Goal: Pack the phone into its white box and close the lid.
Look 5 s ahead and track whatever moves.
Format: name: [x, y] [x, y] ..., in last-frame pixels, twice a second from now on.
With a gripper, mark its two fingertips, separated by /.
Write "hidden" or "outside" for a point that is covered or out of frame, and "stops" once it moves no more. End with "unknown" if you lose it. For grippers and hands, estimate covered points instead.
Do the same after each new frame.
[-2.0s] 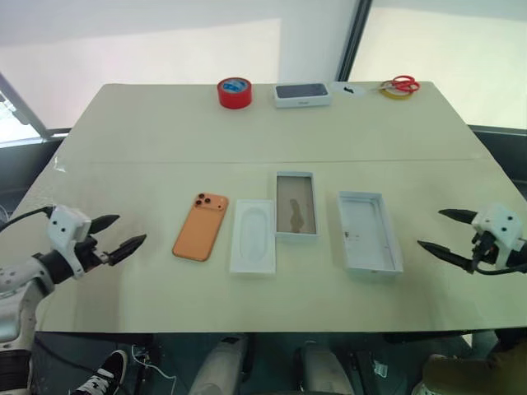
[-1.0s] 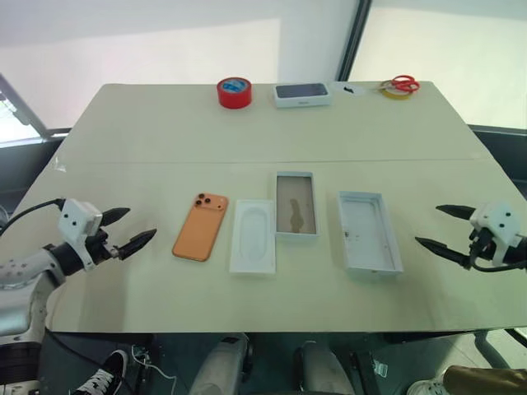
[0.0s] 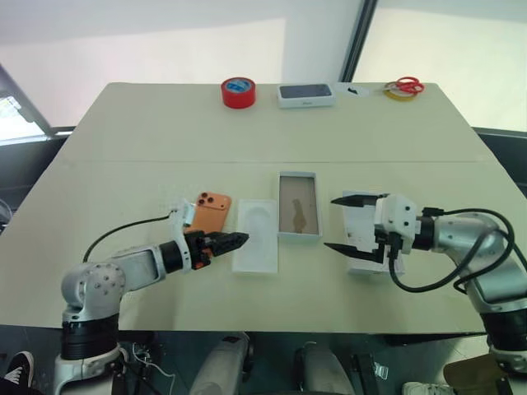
white tray insert: [255, 236] [257, 233] [259, 230] [247, 201] [244, 187] [263, 190] [280, 201] [291, 212] [287, 222] [290, 222] [285, 222]
white box base with brown interior: [299, 206] [301, 206] [305, 207] [307, 207] [297, 213] [289, 220] [290, 222] [290, 222] [287, 222] [290, 222] [285, 222]
left gripper: [245, 238]/[249, 235] [245, 239]/[249, 237] [243, 239]/[245, 236] [231, 214]/[234, 211] [229, 201]/[231, 198] [247, 203]/[249, 200] [263, 212]/[264, 210] [273, 221]/[275, 218] [266, 211]/[269, 207] [203, 199]/[217, 210] [181, 210]/[193, 215]
right gripper: [330, 202]/[323, 243] [330, 201]/[322, 242] [329, 200]/[321, 240] [304, 220]/[303, 256] [293, 243]/[290, 249] [301, 239]/[297, 252] [345, 215]/[339, 243] [348, 217]/[340, 245] [339, 209]/[331, 235] [284, 221]/[283, 224] [266, 217]/[266, 220]

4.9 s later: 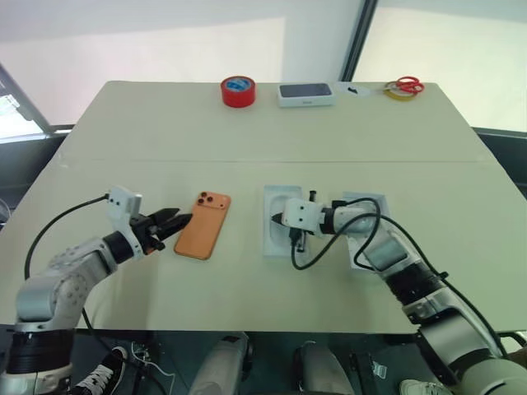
white tray insert: [286, 222] [281, 222] [278, 222] [278, 222] [278, 222] [275, 222] [277, 222] [278, 222] [276, 221] [265, 215] [256, 209]
white box base with brown interior: [286, 222] [281, 222] [278, 222] [278, 222] [278, 222] [275, 222] [277, 222] [278, 222] [276, 221] [265, 216] [256, 211]
orange phone: [203, 225] [200, 227] [201, 228] [207, 229] [207, 227] [207, 225] [205, 223] [210, 220] [215, 215] [223, 203] [234, 194]
left gripper: [180, 209]/[194, 215] [183, 215]/[190, 216] [189, 222]/[192, 219] [198, 226]/[203, 223] [210, 229]/[217, 224] [209, 228]/[213, 225] [207, 226]/[210, 223] [212, 223]/[215, 220] [218, 218]/[221, 216] [224, 207]/[227, 204] [235, 196]/[238, 193]
right gripper: [272, 216]/[272, 220] [244, 218]/[244, 222] [226, 221]/[226, 225] [225, 222]/[225, 226] [225, 222]/[225, 226] [225, 222]/[225, 226] [223, 212]/[222, 236] [253, 230]/[253, 254] [274, 247]/[274, 262] [267, 241]/[265, 253] [262, 215]/[257, 256]

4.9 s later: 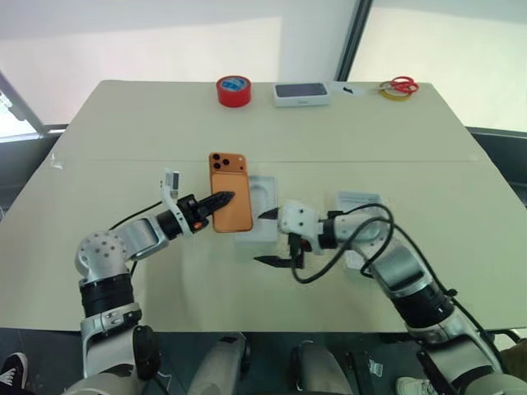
white box base with brown interior: [256, 211] [256, 211] [255, 211] [255, 211] [273, 213] [302, 222] [314, 228] [312, 226] [310, 225] [310, 225] [306, 224]
orange phone: [231, 193] [247, 200] [256, 206] [254, 207] [272, 210] [301, 220] [314, 226] [312, 225] [310, 224] stops
white box lid with orange phone picture: [366, 233] [366, 233] [366, 233] [366, 233] [374, 236] [383, 240] [389, 240] [395, 238] [400, 236] [396, 235] [378, 207]
left gripper: [232, 196]/[236, 193] [245, 198]/[249, 195] [245, 201]/[250, 198] [224, 206]/[227, 204] [242, 213]/[244, 211] [277, 222]/[280, 220] [278, 221]/[281, 225] [245, 209]/[252, 225] [215, 202]/[223, 230] [217, 211]/[223, 239] [219, 209]/[226, 231]
right gripper: [258, 217]/[253, 258] [278, 207]/[271, 245] [290, 200]/[283, 236] [289, 204]/[285, 221] [298, 211]/[297, 215] [324, 224]/[323, 227] [344, 231]/[341, 236] [359, 231]/[351, 241] [375, 234]/[364, 249] [361, 241]/[355, 244] [354, 213]/[350, 215]

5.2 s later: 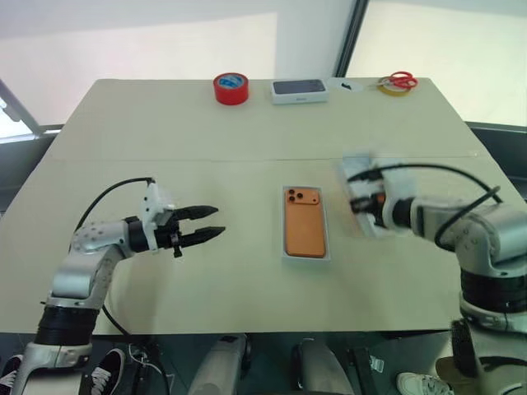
white box lid with orange phone picture: [371, 196] [274, 165] [249, 207] [269, 217] [293, 225] [293, 226] [306, 221] [311, 221] stops
left gripper: [219, 209]/[226, 228] [231, 202]/[234, 202] [235, 204]/[237, 206] [256, 211]/[258, 212] [280, 219]/[282, 221] [253, 237]/[255, 238] [278, 224]/[280, 225] [283, 218]/[286, 220] [278, 208]/[280, 209] [286, 204]/[288, 205] [293, 207]/[296, 208]
right gripper: [351, 202]/[348, 203] [263, 173]/[260, 170] [244, 209]/[240, 207] [273, 213]/[270, 211] [308, 216]/[305, 214] [324, 199]/[321, 201] [329, 210]/[327, 212] [334, 203]/[333, 205] [344, 193]/[343, 196] [319, 204]/[317, 206] [322, 211]/[320, 213]

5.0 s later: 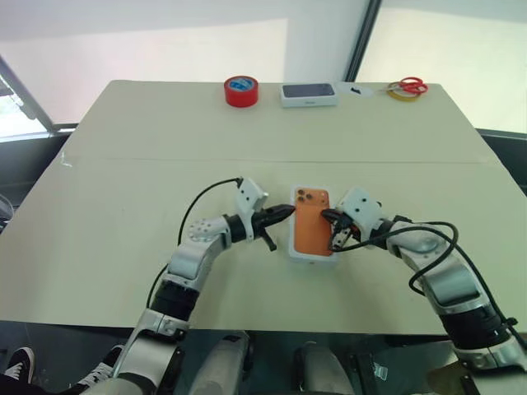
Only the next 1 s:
left gripper: [293, 207]/[296, 208] [305, 221]/[307, 222] [263, 194]/[282, 219]
right gripper: [322, 211]/[320, 213] [332, 208]/[330, 210] [343, 196]/[324, 216]

